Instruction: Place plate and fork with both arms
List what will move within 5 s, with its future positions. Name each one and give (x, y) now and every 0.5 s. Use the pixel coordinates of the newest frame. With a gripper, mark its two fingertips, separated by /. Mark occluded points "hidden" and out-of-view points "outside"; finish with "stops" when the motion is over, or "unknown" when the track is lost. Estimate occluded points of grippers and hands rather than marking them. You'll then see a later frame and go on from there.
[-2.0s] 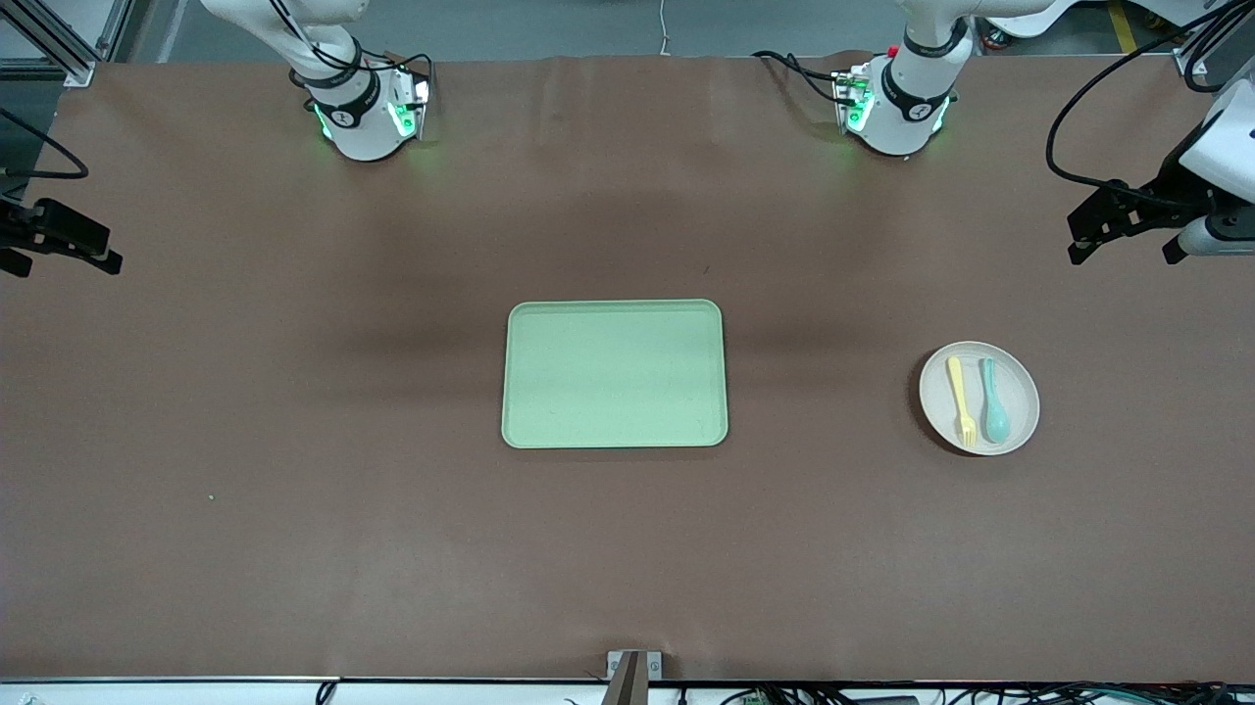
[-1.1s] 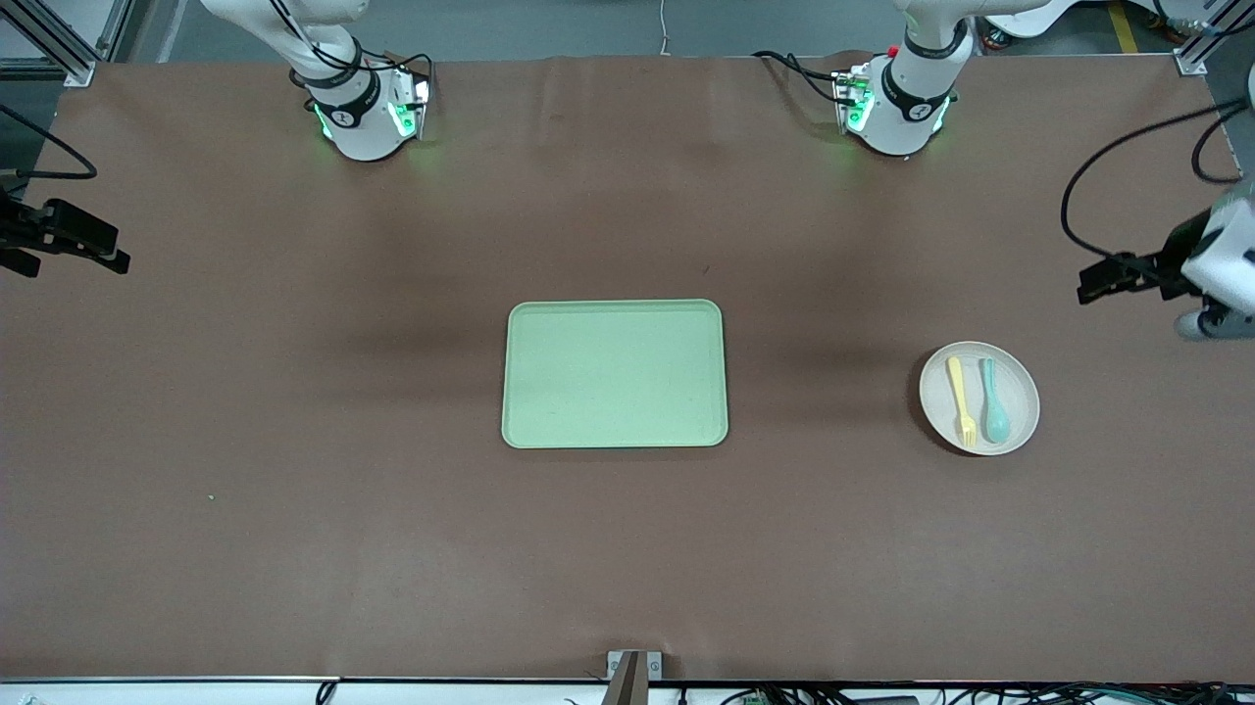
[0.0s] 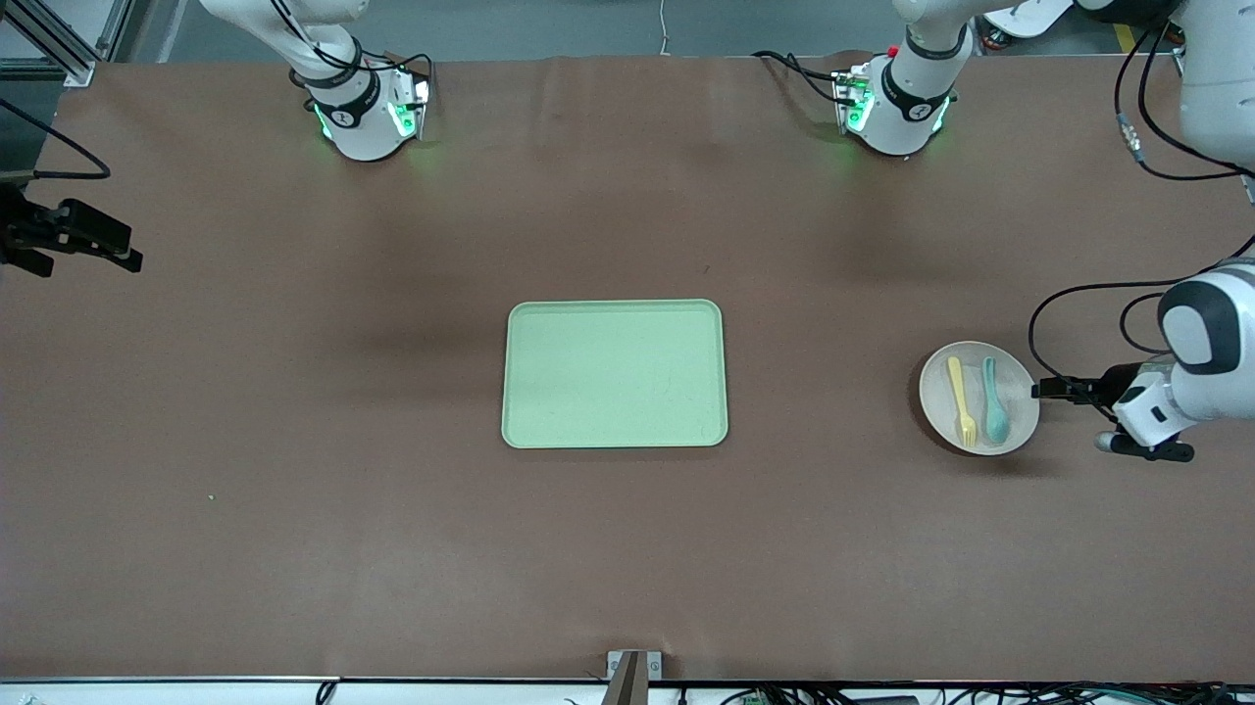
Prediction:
beige round plate: (979, 398) (979, 398) (979, 398) (979, 399) (979, 400) (976, 404) (952, 421) (905, 414) (812, 404) (741, 398) (691, 398)
yellow fork: (961, 400) (961, 400) (961, 400) (961, 401) (961, 401) (958, 406) (936, 423) (890, 418) (799, 407) (730, 400) (682, 400)
teal spoon: (992, 400) (992, 400) (992, 400) (992, 401) (992, 401) (992, 406) (972, 423) (926, 418) (834, 406) (762, 398) (711, 398)
robot's left gripper: (1036, 393)/(1076, 399) (1028, 400)/(1055, 404) (1025, 404)/(1041, 407) (1023, 406)/(1033, 408) (1026, 408)/(1031, 409) (1028, 410)/(1030, 411) (1011, 429)/(1013, 430) (967, 423)/(970, 424) (874, 409)/(877, 409) (781, 407)/(784, 408) (711, 404)/(714, 404)
robot's right gripper: (53, 268)/(136, 264) (53, 268)/(136, 264) (52, 268)/(135, 264) (52, 268)/(135, 264) (52, 268)/(135, 264) (53, 269)/(136, 264) (53, 269)/(135, 264) (59, 269)/(142, 264) (103, 276)/(185, 267) (243, 309)/(315, 301) (360, 323)/(425, 311)

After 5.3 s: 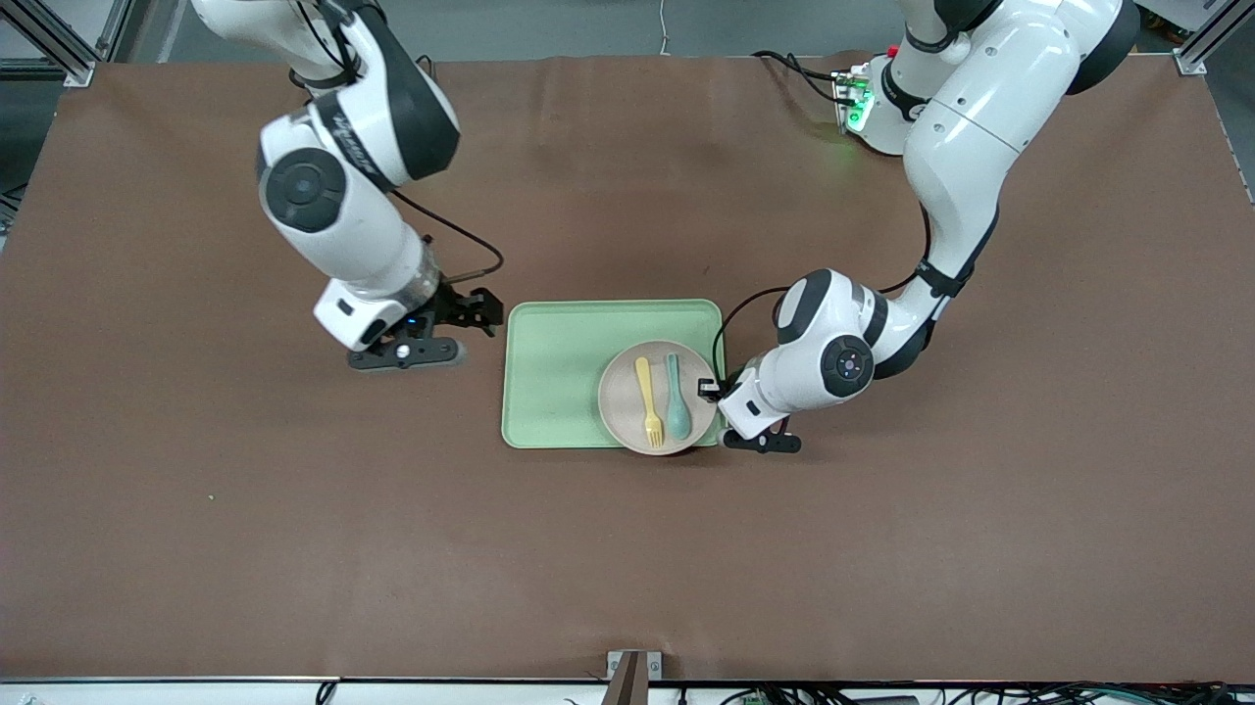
yellow fork: (649, 400) (641, 388) (641, 388) (641, 388) (641, 388) (641, 388) (641, 388) (636, 389) (627, 384) (587, 392) (551, 403)
robot's left gripper: (709, 396)/(712, 397) (700, 383)/(703, 383) (693, 382)/(714, 385) (741, 423)/(782, 424) (837, 448)/(890, 445) (953, 411)/(1015, 403) (1066, 311)/(1142, 307) (1087, 267)/(1169, 262) (1104, 270)/(1190, 266) stops
robot's right gripper: (426, 337)/(489, 330) (496, 339)/(556, 335) (545, 342)/(601, 339) (574, 358)/(627, 352) (588, 376)/(640, 368) (610, 372)/(655, 366) (619, 370)/(641, 368) (624, 371)/(636, 370) (626, 369)/(637, 369) (595, 366)/(607, 367) (536, 387)/(547, 388)

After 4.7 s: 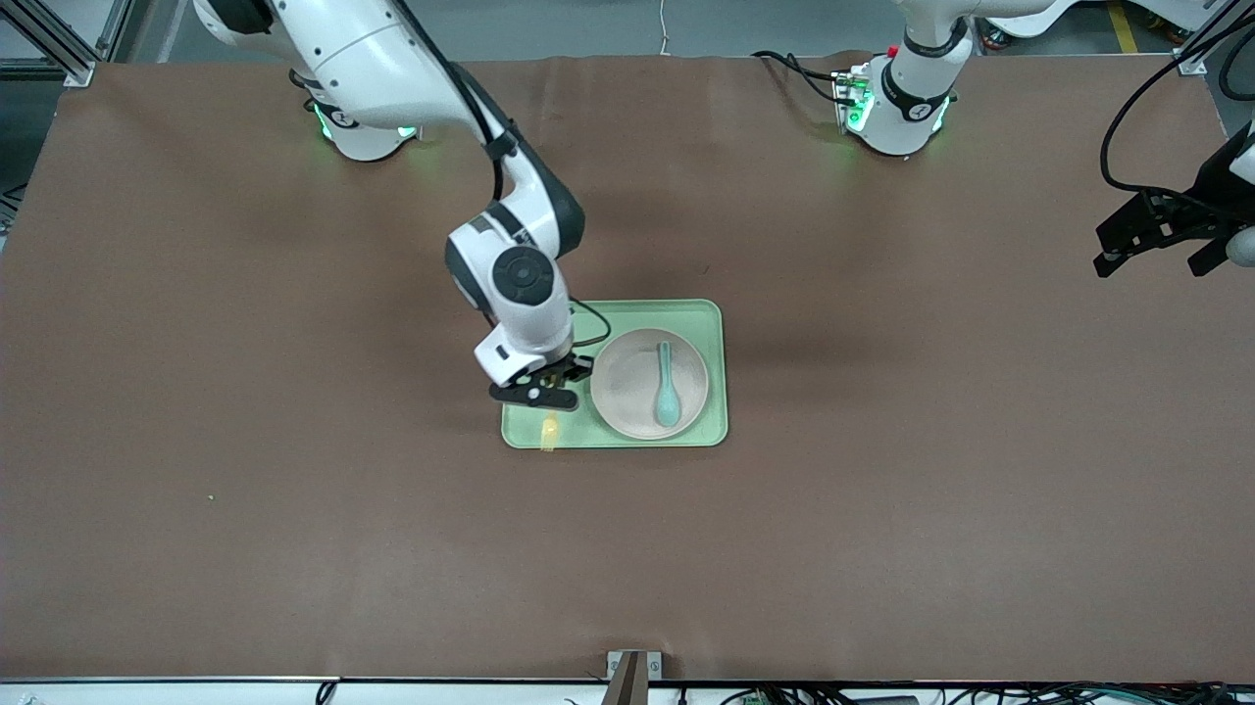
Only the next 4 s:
robot's left gripper: (1102, 271)/(1188, 270) (1098, 271)/(1185, 270) (1095, 271)/(1182, 270) (1073, 277)/(1159, 279) (1058, 292)/(1141, 296) (1066, 293)/(1150, 296) stops
robot's right gripper: (549, 381)/(561, 382) (539, 380)/(550, 381) (529, 368)/(562, 370) (443, 354)/(501, 362) (281, 306)/(347, 314) (126, 260)/(198, 263) (28, 229)/(112, 229) (28, 234)/(115, 232) (40, 237)/(125, 235)

